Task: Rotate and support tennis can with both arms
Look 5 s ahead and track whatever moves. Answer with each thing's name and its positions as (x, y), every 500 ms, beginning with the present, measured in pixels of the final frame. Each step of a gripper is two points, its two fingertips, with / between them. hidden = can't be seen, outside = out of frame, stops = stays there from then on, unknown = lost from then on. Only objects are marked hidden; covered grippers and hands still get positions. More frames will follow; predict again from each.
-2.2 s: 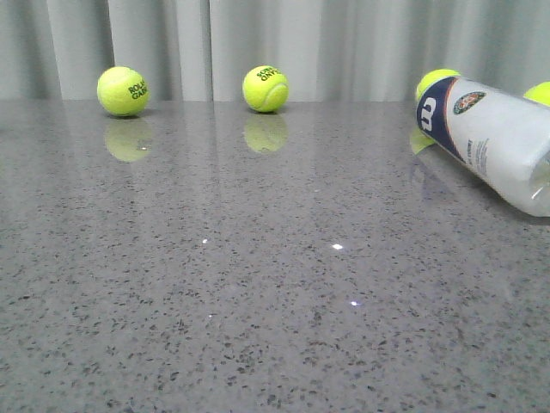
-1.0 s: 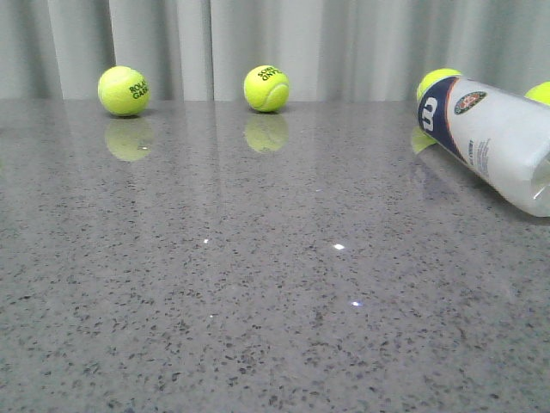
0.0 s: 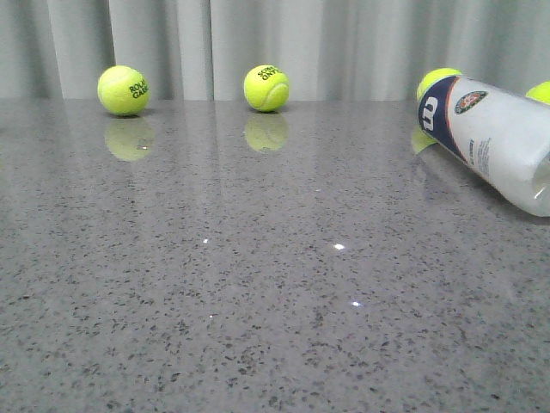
white and blue tennis ball can: (496, 142) (496, 142) (506, 132) (385, 86) (358, 113) (332, 140) (329, 136) (330, 138) (333, 145) (332, 144) (328, 137)
robot's right gripper: outside (464, 96)/(532, 121) (455, 125)/(510, 145) (348, 102)/(359, 92) (313, 145)/(311, 126) (313, 147)/(311, 124) (311, 67)/(311, 49) outside outside outside outside

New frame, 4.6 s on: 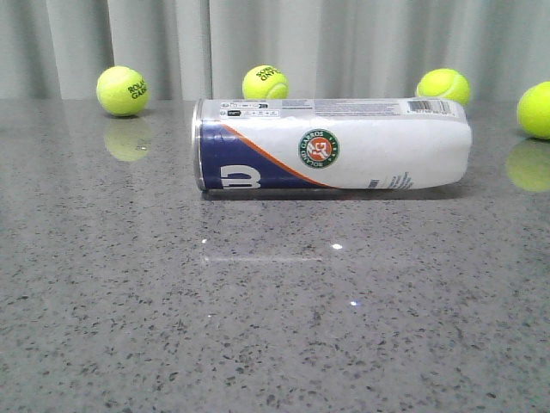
white and blue tennis ball can: (332, 144) (327, 135) (330, 140) (331, 142) (329, 138) (342, 133) (364, 104) hidden (221, 13) (212, 37) (193, 52)
robot's left gripper: outside outside outside outside (83, 92)/(135, 47) (241, 123)/(271, 72) (291, 67)/(293, 62) outside outside outside outside

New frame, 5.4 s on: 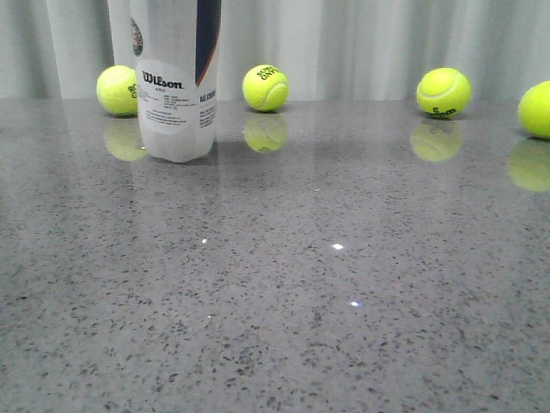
white and blue tennis ball can: (176, 51) (163, 51) (169, 51) stops

